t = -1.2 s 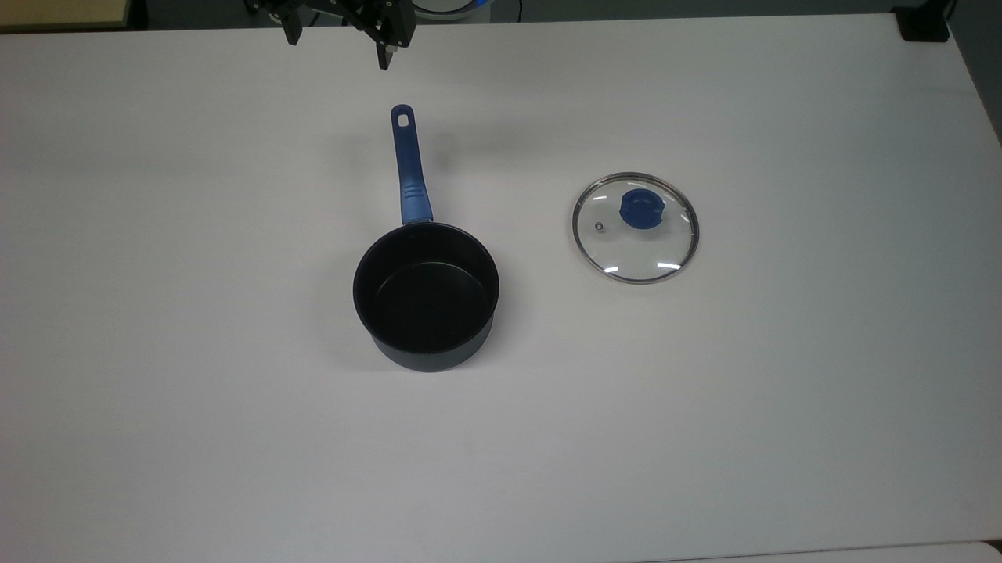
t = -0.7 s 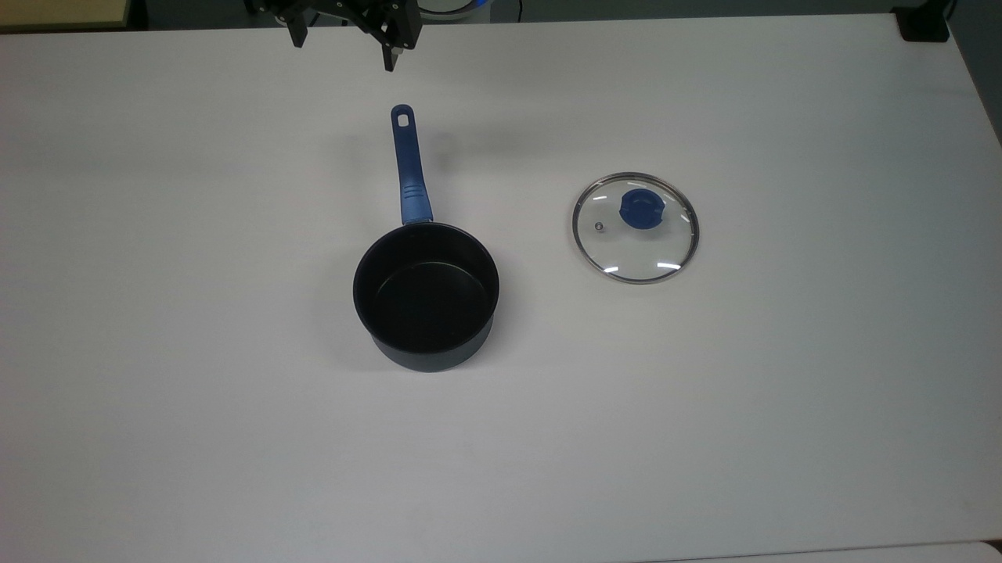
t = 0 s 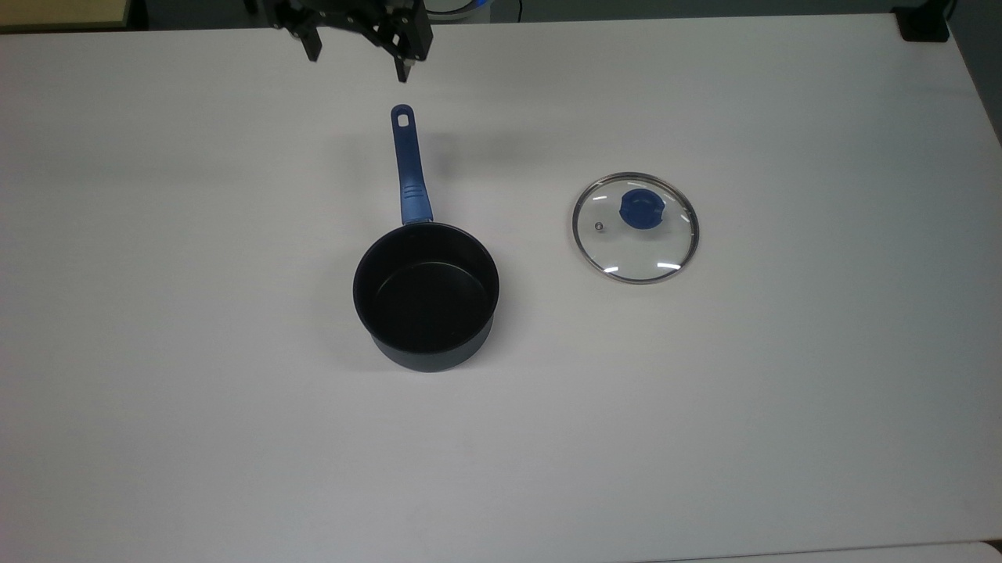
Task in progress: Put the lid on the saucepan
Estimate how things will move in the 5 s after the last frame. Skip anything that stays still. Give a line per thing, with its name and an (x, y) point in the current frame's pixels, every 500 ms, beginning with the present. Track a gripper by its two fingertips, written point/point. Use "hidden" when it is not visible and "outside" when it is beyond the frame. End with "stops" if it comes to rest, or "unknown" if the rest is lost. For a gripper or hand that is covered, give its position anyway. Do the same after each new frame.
glass lid with blue knob: (636, 227) (636, 227) (636, 227) (636, 227) (636, 227) (636, 227) (636, 227) (637, 225) (635, 214) (616, 203) (556, 208)
robot gripper: (313, 61)/(402, 81) (405, 104)/(495, 120) (534, 137)/(620, 145) (610, 184)/(683, 190) (615, 201)/(677, 207) (610, 215)/(669, 222) (612, 223)/(664, 230) (615, 220)/(665, 226) (615, 209)/(664, 215) (595, 197)/(646, 204) (530, 198)/(583, 208)

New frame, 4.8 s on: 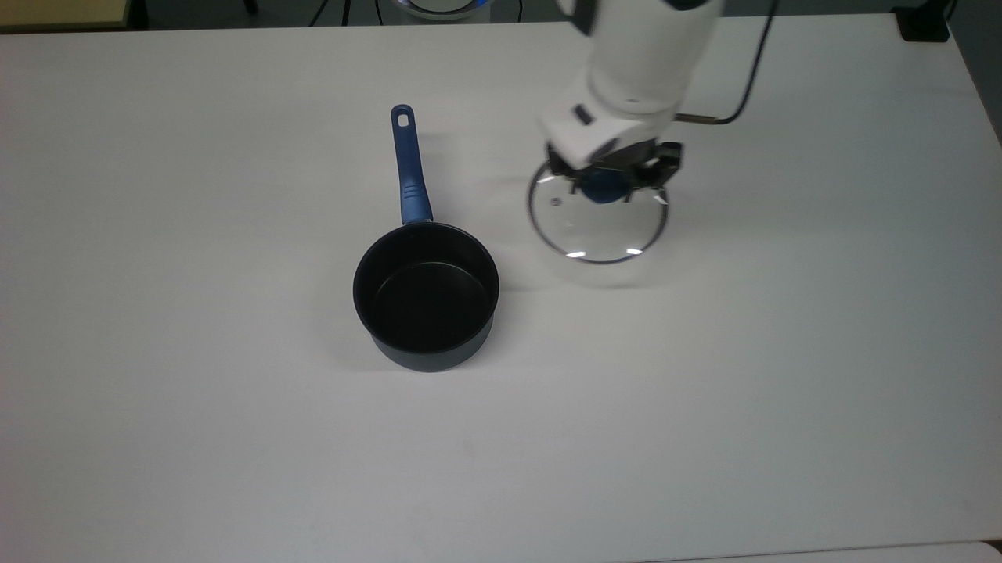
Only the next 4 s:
glass lid with blue knob: (598, 202) (509, 215) (449, 236) (428, 262) (427, 281) stops
robot gripper: (575, 194)/(628, 202) (480, 201)/(535, 215) (416, 220)/(471, 236) (393, 246)/(447, 262) (391, 264)/(443, 281) (393, 270)/(445, 287) (387, 256)/(458, 281) (361, 186)/(447, 210) (319, 99)/(413, 116)

